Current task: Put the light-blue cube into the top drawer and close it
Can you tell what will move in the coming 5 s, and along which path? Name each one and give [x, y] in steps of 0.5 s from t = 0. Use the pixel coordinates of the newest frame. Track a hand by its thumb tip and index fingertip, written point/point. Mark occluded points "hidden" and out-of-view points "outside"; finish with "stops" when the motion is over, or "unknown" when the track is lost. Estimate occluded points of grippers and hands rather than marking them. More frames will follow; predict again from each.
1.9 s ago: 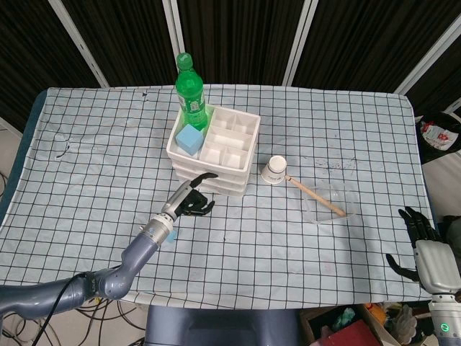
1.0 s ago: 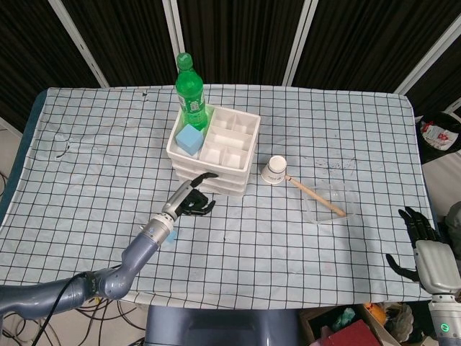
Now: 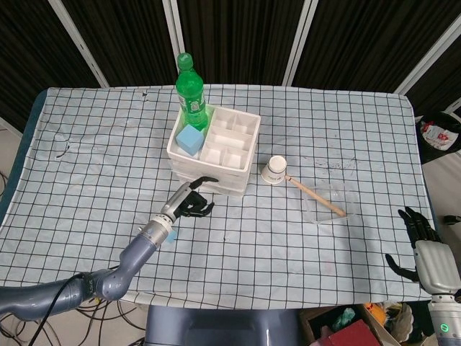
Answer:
clear plastic drawer: [212, 153] [210, 158] [210, 158] [210, 159] [210, 159] [210, 159] [208, 168] [206, 176] stops
left robot hand: [213, 203]/[218, 181] [209, 209]/[215, 186] [199, 218]/[205, 188] [189, 216]/[198, 183] [182, 202]/[192, 171] [183, 197]/[191, 175] [182, 201]/[189, 185] [179, 210]/[188, 192] [176, 215]/[186, 180] [140, 232]/[151, 198] [131, 240]/[141, 209]

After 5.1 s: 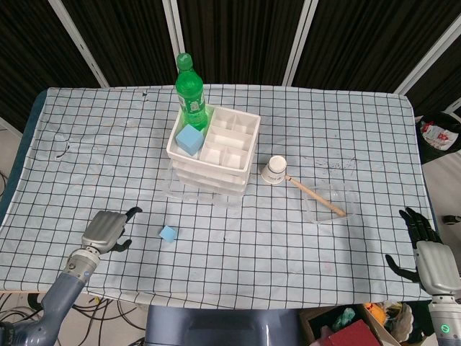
small light-blue cube: [169, 234] [169, 234] [169, 234] [168, 232] [181, 218] [198, 192] [206, 189] [203, 190] stops
left robot hand: [130, 241]/[141, 211] [152, 241]/[162, 215] [163, 241]/[170, 224] [164, 239]/[172, 224] [176, 224]/[185, 209] [194, 199]/[201, 183] [197, 193]/[203, 172] [194, 203]/[195, 196] [190, 222]/[191, 217] [192, 224]/[192, 220] [199, 217]/[200, 213]

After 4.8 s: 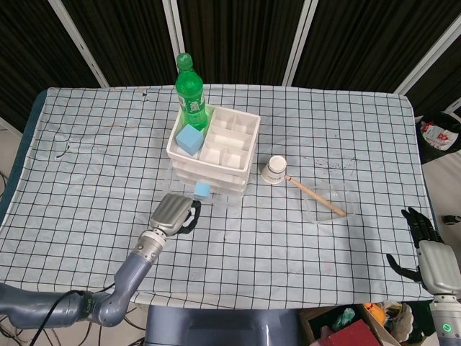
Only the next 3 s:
small light-blue cube: [202, 190] [204, 182] [205, 175] [207, 168] stops
clear plastic drawer: [206, 176] [208, 167] [210, 160] [213, 150] stops
left robot hand: [196, 221]/[197, 216] [202, 213]/[204, 208] [205, 204]/[206, 199] [207, 194]/[208, 190] [200, 196]/[201, 192] [162, 205]/[163, 200] [105, 232]/[106, 191]

